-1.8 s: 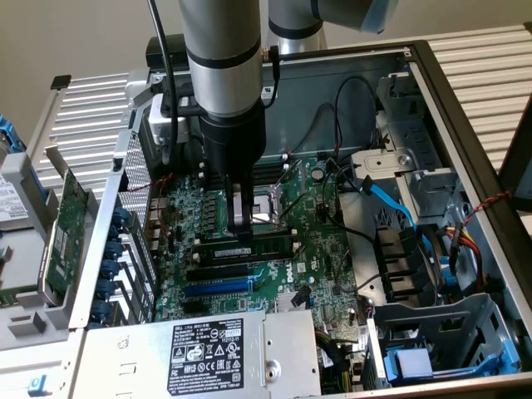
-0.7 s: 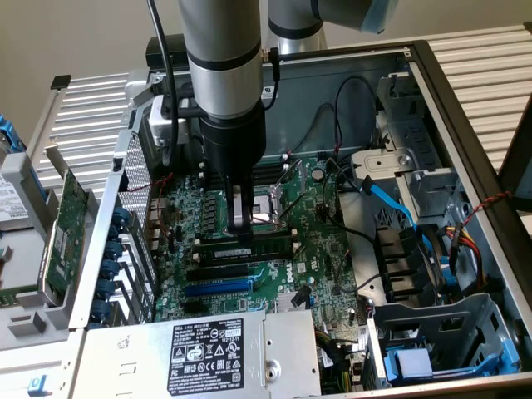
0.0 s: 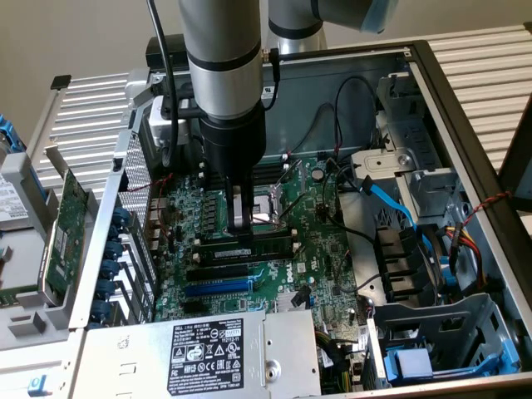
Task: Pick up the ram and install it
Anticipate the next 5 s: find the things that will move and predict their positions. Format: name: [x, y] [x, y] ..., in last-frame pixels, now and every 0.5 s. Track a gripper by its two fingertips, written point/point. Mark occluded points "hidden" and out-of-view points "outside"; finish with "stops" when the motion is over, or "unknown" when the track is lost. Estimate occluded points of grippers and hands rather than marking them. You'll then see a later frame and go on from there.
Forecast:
black two-finger gripper: [245, 242]/[245, 239] [245, 242]/[245, 240] [245, 244]/[245, 241] [245, 241]/[245, 239] [245, 238]/[245, 235] [244, 233]/[244, 231] stops

